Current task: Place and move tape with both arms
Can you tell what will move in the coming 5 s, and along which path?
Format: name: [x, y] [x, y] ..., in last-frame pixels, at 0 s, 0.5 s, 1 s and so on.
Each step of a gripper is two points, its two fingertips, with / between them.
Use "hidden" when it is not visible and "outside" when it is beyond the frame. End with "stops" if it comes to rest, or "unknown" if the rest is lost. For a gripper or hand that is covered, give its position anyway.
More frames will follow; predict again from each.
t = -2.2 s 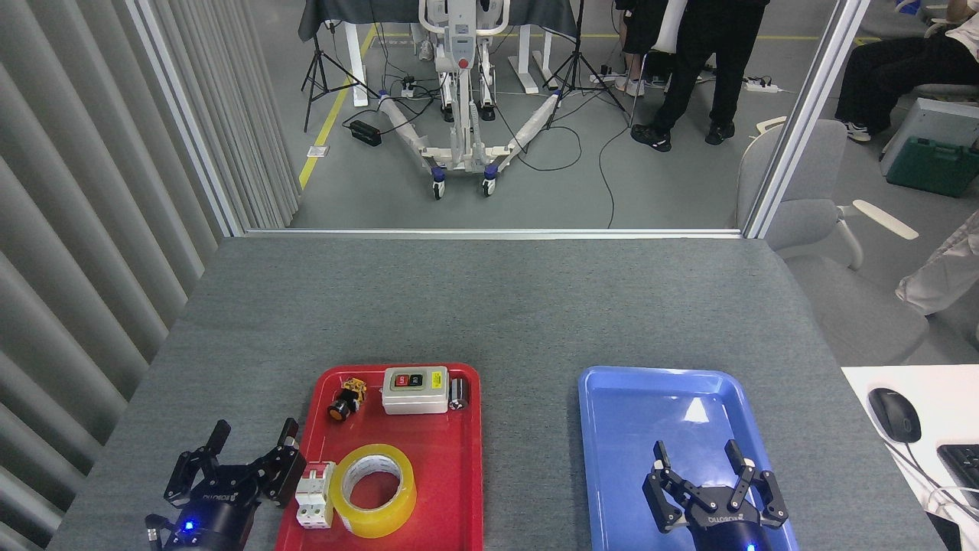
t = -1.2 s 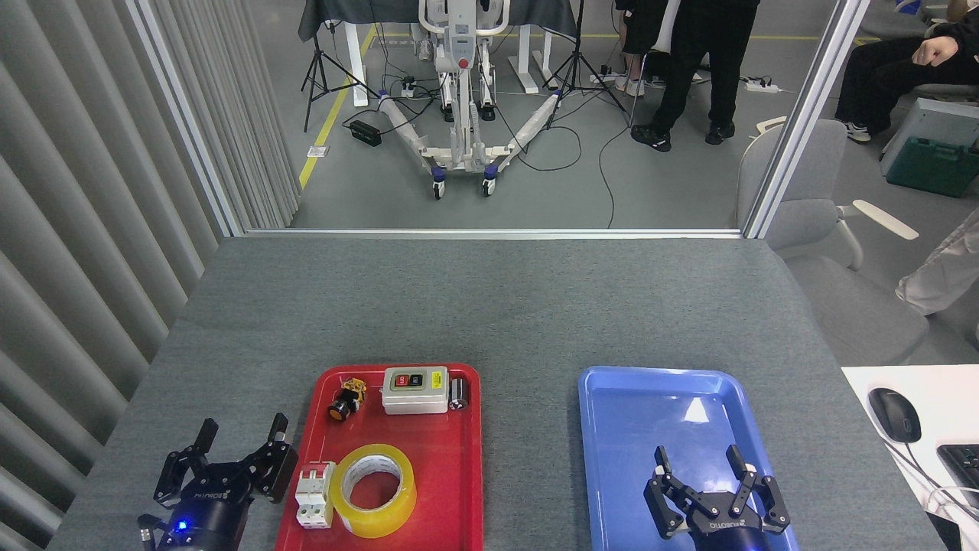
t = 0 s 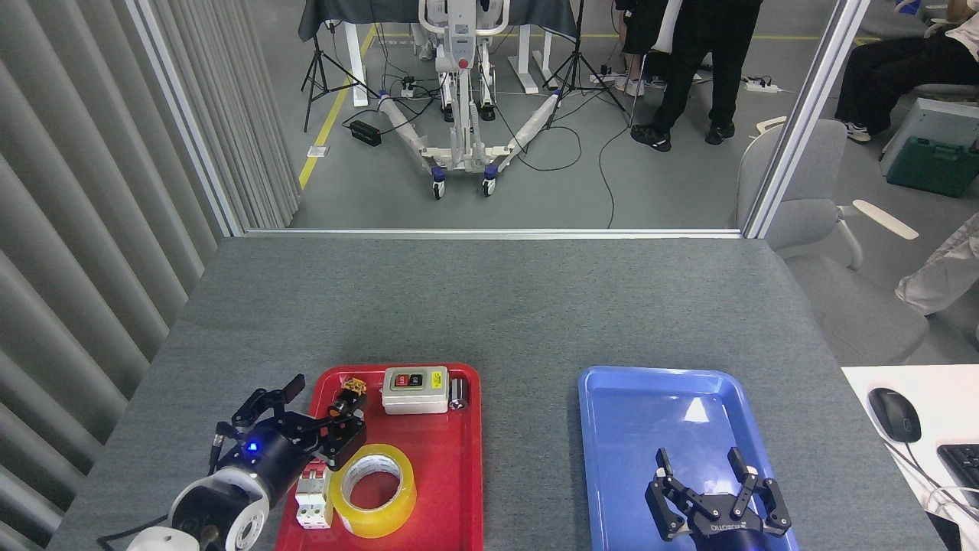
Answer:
yellow tape roll: [373, 490] [373, 490] [373, 490] [373, 490] [393, 492] [494, 452] [582, 446] [604, 452] [605, 458] [607, 466] [614, 476]
robot's left gripper: [305, 378]/[362, 395] [363, 404]/[407, 442] [357, 422]/[384, 468] [363, 456]/[377, 478] [378, 469]/[378, 469] [491, 411]/[491, 411] [581, 427]/[581, 427] [587, 432]/[587, 432] [591, 438]/[591, 438] [591, 446]/[591, 446] [598, 458]/[598, 458]
robot's right gripper: [728, 448]/[662, 450] [728, 448]/[661, 450] [728, 450]/[662, 453] [728, 452]/[661, 454] [727, 455]/[660, 457] [725, 454]/[658, 457] [713, 445]/[647, 454] [709, 465]/[652, 503] [720, 463]/[661, 502] [678, 476]/[620, 522] [636, 482]/[589, 525]

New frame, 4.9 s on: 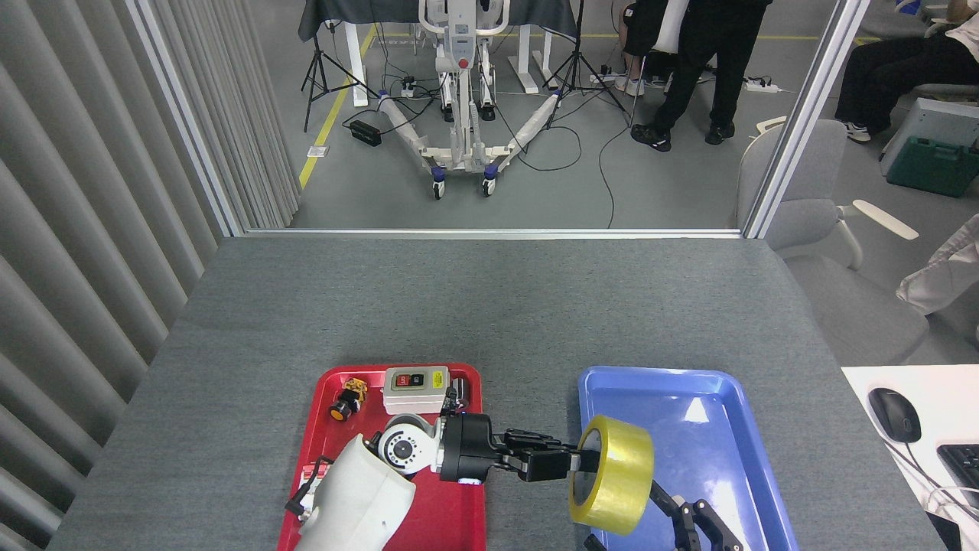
yellow tape roll: [610, 474] [631, 482] [660, 471] [676, 435] [715, 452] [725, 459] [720, 465] [704, 479] [705, 491] stops
robot's left gripper: [596, 455]/[596, 455] [603, 466]/[615, 475] [551, 428]/[572, 438] [353, 359]/[393, 368] [263, 400]/[330, 402] [243, 418]/[311, 413] [227, 454]/[295, 446] [226, 454]/[294, 446] [242, 439]/[307, 438] [247, 424]/[310, 424] [245, 402]/[305, 405]
robot's right gripper: [644, 482]/[590, 532] [609, 492]/[601, 500] [623, 490]/[618, 494] [642, 450]/[642, 450] [698, 474]/[698, 474] [708, 491]/[708, 491] [723, 473]/[688, 503] [719, 448]/[666, 480] [722, 384]/[659, 398] [742, 390]/[673, 387] [733, 402]/[664, 401]

